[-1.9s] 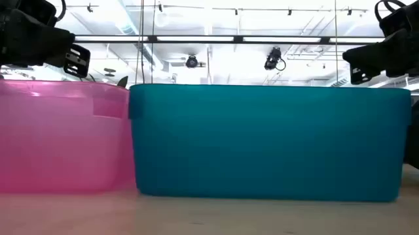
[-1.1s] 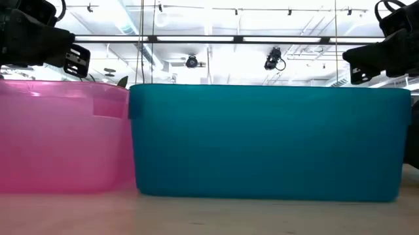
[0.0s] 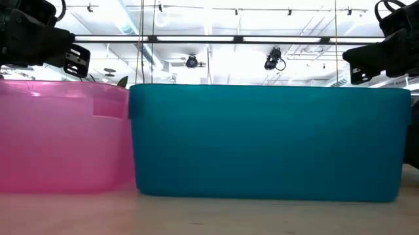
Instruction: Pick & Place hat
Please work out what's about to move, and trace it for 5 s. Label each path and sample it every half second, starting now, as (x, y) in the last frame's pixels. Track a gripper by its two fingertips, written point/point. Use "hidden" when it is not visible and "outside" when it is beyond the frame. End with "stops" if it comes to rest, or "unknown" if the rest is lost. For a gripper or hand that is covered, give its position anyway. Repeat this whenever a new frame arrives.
robot's right gripper: (341, 45)/(338, 47) (341, 45)/(338, 47) (341, 45)/(338, 47) (341, 45)/(338, 47) (341, 45)/(338, 47) (341, 45)/(338, 47) (340, 27)/(337, 29) outside outside outside outside

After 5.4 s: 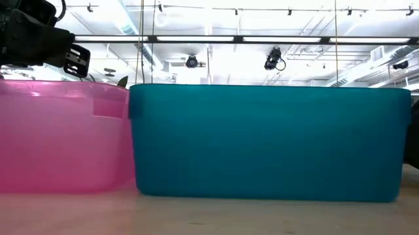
robot's right gripper: outside outside outside outside outside outside outside outside (213, 13)/(213, 16) (233, 59)/(235, 60) (251, 75)/(253, 76)

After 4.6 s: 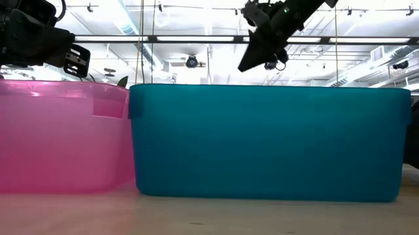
robot's right gripper: (238, 64)/(239, 65) (254, 77)/(256, 78) (268, 84)/(270, 84) (273, 85)/(275, 85) (269, 83)/(281, 82) (262, 82)/(276, 82) (270, 101)/(285, 100) (275, 119)/(290, 116) (281, 133)/(296, 130) (283, 139)/(297, 136) (291, 138)/(292, 138)

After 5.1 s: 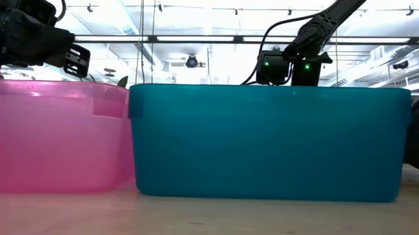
black fabric hat: hidden hidden (256, 94) (247, 66) (254, 52) (274, 37) (282, 33) (289, 29) (289, 32) (288, 41) (288, 56)
robot's right gripper: (291, 137)/(292, 137) (284, 109)/(285, 109) (263, 74)/(263, 74) (255, 58)/(255, 58) (259, 42)/(259, 43) (271, 25)/(271, 25) (272, 15)/(272, 15) outside (262, 20)/(262, 21) (262, 24)/(261, 25) (258, 53)/(258, 53)

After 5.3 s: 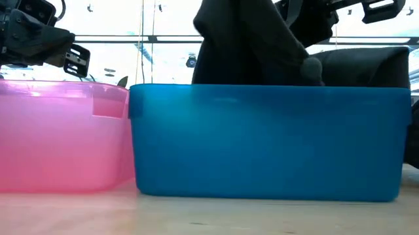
black fabric hat: (288, 67) (272, 89) (265, 107) (264, 115) hidden hidden hidden hidden hidden hidden hidden
teal plastic bin: (270, 142) (279, 142) (283, 142) stops
robot's right gripper: (264, 54)/(263, 54) (247, 81)/(246, 81) (241, 100)/(240, 100) (244, 100)/(243, 101) (246, 90)/(238, 92) (288, 71)/(279, 77) (287, 78)/(281, 79) (257, 101)/(256, 95) (253, 114)/(248, 109) (254, 144)/(250, 138) (251, 128)/(251, 127)

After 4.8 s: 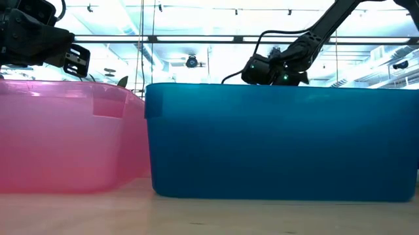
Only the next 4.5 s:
black fabric hat: hidden (249, 112) (259, 51) (275, 49) (278, 65) (265, 120) hidden hidden (249, 121) (249, 121)
teal plastic bin: (285, 142) (285, 142) (285, 142) (285, 142) (285, 142) (279, 142) (274, 142) (271, 141) (275, 140) (275, 140)
robot's right gripper: (250, 140)/(250, 140) (251, 90)/(251, 90) (258, 57)/(258, 57) (272, 55)/(272, 55) (271, 81)/(271, 81) (274, 139)/(274, 139) (268, 140)/(271, 141) (260, 131)/(266, 134) (233, 62)/(244, 79) (205, 101)/(210, 114)

